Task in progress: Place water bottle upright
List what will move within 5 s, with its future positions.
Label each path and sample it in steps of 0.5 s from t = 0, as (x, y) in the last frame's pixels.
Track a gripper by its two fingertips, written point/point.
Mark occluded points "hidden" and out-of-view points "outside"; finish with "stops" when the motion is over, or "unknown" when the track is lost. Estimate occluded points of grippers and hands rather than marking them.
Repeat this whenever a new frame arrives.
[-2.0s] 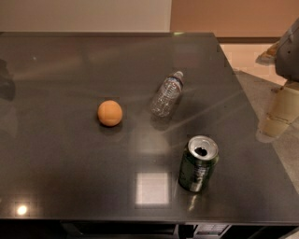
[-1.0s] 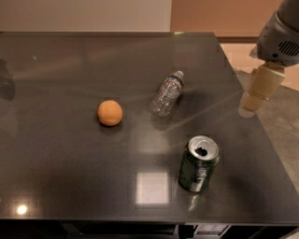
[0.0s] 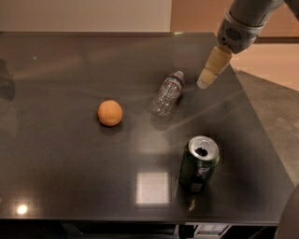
robot gripper with beige fingers: (201, 86)/(224, 57) (185, 82)/(227, 56) (173, 78)/(220, 57) (164, 76)/(216, 58) (160, 75)/(215, 61) (155, 77)/(210, 69) (153, 78)/(209, 72) (150, 77)/(206, 74) (147, 77)/(204, 76) (147, 76)/(204, 82) (151, 79)/(200, 88)

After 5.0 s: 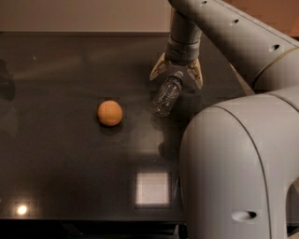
clear plastic water bottle: (168, 94) (168, 94) (171, 92) (169, 85) (169, 80) (169, 76) (168, 68) (167, 63) (166, 58) stops
robot gripper with beige fingers: (151, 79)/(200, 88) (157, 84)/(191, 91) (162, 85)/(185, 89) (158, 80)/(182, 80) (154, 74)/(178, 71) (151, 69)/(174, 63) (149, 64)/(168, 55) (148, 59)/(164, 49) (149, 55)/(161, 44) (151, 54)/(160, 42) (153, 55)/(163, 42)

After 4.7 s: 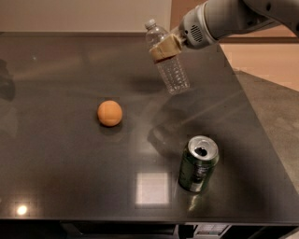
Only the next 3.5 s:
clear plastic water bottle: (167, 58) (168, 60) (170, 62) (172, 64) (176, 68) stops
robot gripper with beige fingers: (152, 55)/(161, 42) (154, 55)/(164, 42) (158, 58)/(166, 44) (163, 61)/(169, 47) (168, 65)/(173, 51) (169, 69)/(175, 55) (169, 70)/(175, 56) (170, 78)/(182, 51)

